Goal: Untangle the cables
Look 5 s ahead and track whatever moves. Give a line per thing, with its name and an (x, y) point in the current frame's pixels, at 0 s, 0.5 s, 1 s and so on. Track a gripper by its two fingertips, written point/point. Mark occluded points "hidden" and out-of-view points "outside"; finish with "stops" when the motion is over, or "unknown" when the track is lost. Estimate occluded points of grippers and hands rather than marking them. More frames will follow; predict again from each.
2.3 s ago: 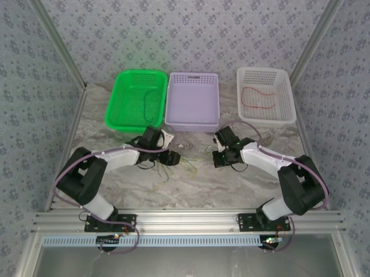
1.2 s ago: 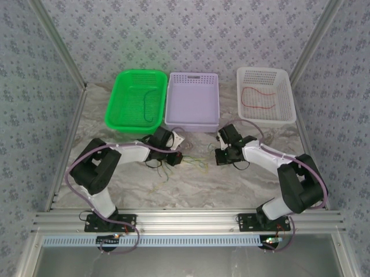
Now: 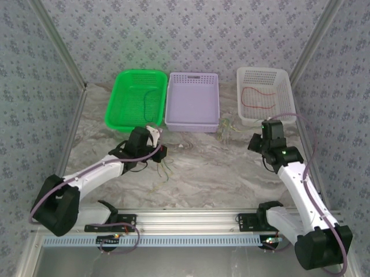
yellow-green twisted cable: (232, 126) (224, 129) (216, 133) (216, 127) (222, 118) (227, 120) (209, 126) (210, 136) (228, 107) (220, 104) (218, 119)
yellow-green twisted cable: (162, 149) (171, 147) (179, 146) (180, 143) (175, 141) (175, 145) (179, 134) (179, 134) (170, 138) (195, 154) (198, 156)
robot's left gripper: (166, 150)/(167, 150) (182, 143)/(192, 148) (175, 135)/(191, 149) (184, 137)/(185, 137) (172, 144)/(173, 145) (171, 154)/(171, 155) (190, 141)/(190, 141) (186, 138)/(186, 138) (179, 146)/(179, 146) (187, 150)/(198, 149) (175, 139)/(185, 135)
robot's right gripper: (257, 141)/(257, 141) (239, 140)/(239, 140) (226, 142)/(227, 142) (226, 141)/(227, 141) (273, 108)/(274, 108) (279, 103)/(280, 103) (232, 134)/(233, 135) (244, 133)/(244, 133) (277, 116)/(277, 116) (269, 118)/(269, 119) (258, 130)/(258, 130)

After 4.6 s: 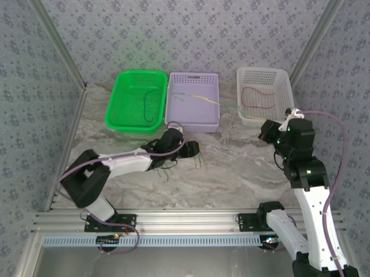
yellow-green twisted cable: (219, 104) (217, 122) (205, 127) (200, 133) (197, 135) (196, 136) (193, 135) (177, 121) (187, 118) (193, 126) (196, 128)
robot's left gripper: (186, 149)/(198, 147) (170, 139)/(181, 134) (160, 142)/(167, 128) (155, 137)/(158, 121) (151, 129)/(151, 125) (150, 129)/(150, 128) (158, 121)/(159, 120) (144, 94)/(145, 94) (161, 91)/(161, 90) (178, 95)/(178, 95) (181, 99)/(181, 99)
robot's right gripper: (266, 122)/(267, 122) (256, 130)/(257, 131) (245, 136)/(246, 136) (239, 140)/(240, 140) (240, 140)/(240, 140) (239, 140)/(240, 140) (236, 130)/(242, 130) (243, 137)/(255, 140) (208, 115)/(219, 111) (176, 115)/(183, 109) (177, 117)/(180, 114)

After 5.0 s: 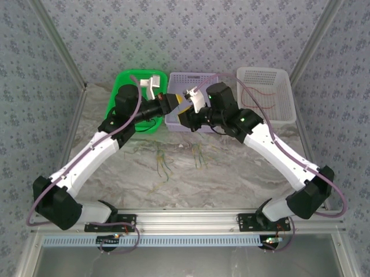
yellow-green twisted cable: (197, 128) (205, 124) (207, 122) (208, 122) (211, 123) (219, 120) (215, 94) (206, 72) (196, 66) (198, 83) (201, 100)
purple basket: (193, 102) (193, 102) (193, 102) (193, 102) (193, 102) (193, 102) (193, 102) (193, 102) (193, 102) (193, 105) (197, 112)
robot's left gripper: (181, 99)/(182, 99) (170, 105)/(178, 102) (176, 113)/(182, 111) (180, 109)/(183, 108) (173, 119)/(173, 119) (167, 136)/(168, 136) (138, 124)/(159, 131) (140, 137)/(155, 136) (143, 138)/(158, 137) (147, 141)/(162, 140) (148, 140)/(162, 139)
robot's right gripper: (178, 116)/(180, 115) (189, 114)/(189, 114) (189, 116)/(189, 115) (188, 117)/(188, 117) (195, 118)/(195, 118) (198, 118)/(198, 118) (209, 112)/(210, 112) (215, 70)/(215, 70) (196, 55)/(196, 55) (197, 80)/(197, 80) (198, 96)/(198, 96)

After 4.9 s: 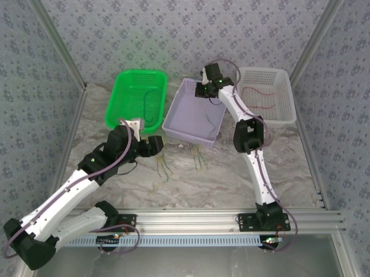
yellow-green twisted cable: (201, 99) (202, 105) (203, 107) (204, 104) (203, 106) (203, 106) (204, 106) (207, 106) (210, 106) (215, 107) (215, 108)
purple basket: (197, 112) (198, 114) (199, 117) (201, 118) (203, 118) (203, 118) (204, 118) (205, 116) (205, 117) (204, 118) (202, 119)
robot's left gripper: (147, 141)/(161, 139) (163, 141)/(175, 138) (167, 131)/(178, 125) (164, 132)/(174, 124) (161, 130)/(175, 126) (169, 112)/(181, 113) (175, 114)/(180, 115) (176, 115)/(176, 115) (175, 116)/(175, 116) (174, 117)/(174, 117) (173, 118)/(173, 118)
robot's right gripper: (198, 93)/(198, 93) (199, 100)/(199, 100) (202, 102)/(202, 102) (201, 98)/(201, 98) (200, 100)/(200, 100) (199, 100)/(199, 100) (199, 100)/(199, 100) (202, 100)/(203, 100) (208, 98)/(209, 98) (217, 98)/(217, 98) (220, 101)/(221, 101)

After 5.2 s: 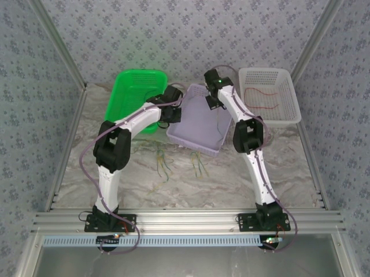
yellow-green twisted cable: (214, 109) (209, 104) (203, 96) (200, 90) stops
yellow-green twisted cable: (199, 164) (199, 164) (199, 164) (199, 164) (199, 164) (199, 164) (201, 161) (201, 154) (202, 154) (198, 152) (199, 140)
purple basket: (202, 119) (199, 114) (196, 104) (194, 97) stops
robot's left gripper: (173, 118)/(173, 118) (171, 117)/(171, 117) (168, 109)/(168, 108) (164, 105)/(173, 103) (171, 103)/(182, 102) (159, 138)/(168, 135) (162, 141)/(170, 139) (184, 145)/(191, 144) (188, 147)/(193, 146) (189, 143)/(189, 143) (172, 141)/(173, 141)
robot's right gripper: (219, 104)/(219, 104) (209, 108)/(216, 106) (210, 88)/(219, 86) (206, 113)/(215, 111) (197, 152)/(204, 152) (198, 155)/(203, 154) (199, 152)/(199, 152) (197, 140)/(198, 140) (196, 143)/(196, 143) (201, 141)/(202, 141) (219, 138)/(219, 139)

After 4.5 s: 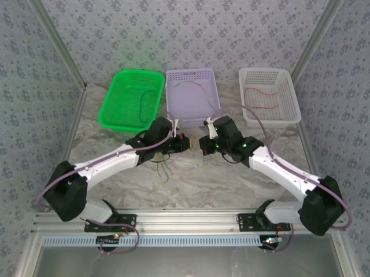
yellow-green twisted cable: (198, 152) (199, 140) (200, 128) (201, 120) (204, 122) (212, 127) (212, 134) (205, 137) (199, 136) (197, 135) (194, 132)
robot's left gripper: (190, 143)/(190, 143) (173, 142)/(174, 142) (168, 128)/(169, 128) (179, 115)/(179, 115) (190, 122)/(190, 123) (195, 120)/(196, 120) (201, 122)/(201, 123) (193, 128)/(193, 128) (186, 126)/(186, 126) stops
robot's right gripper: (201, 142)/(201, 142) (218, 138)/(218, 138) (217, 143)/(220, 145) (206, 121)/(211, 126) (189, 113)/(190, 118) (194, 107)/(194, 107) (193, 110)/(193, 110) (221, 109)/(233, 109) (216, 142)/(227, 136) (215, 146)/(225, 139) (218, 144)/(219, 143)

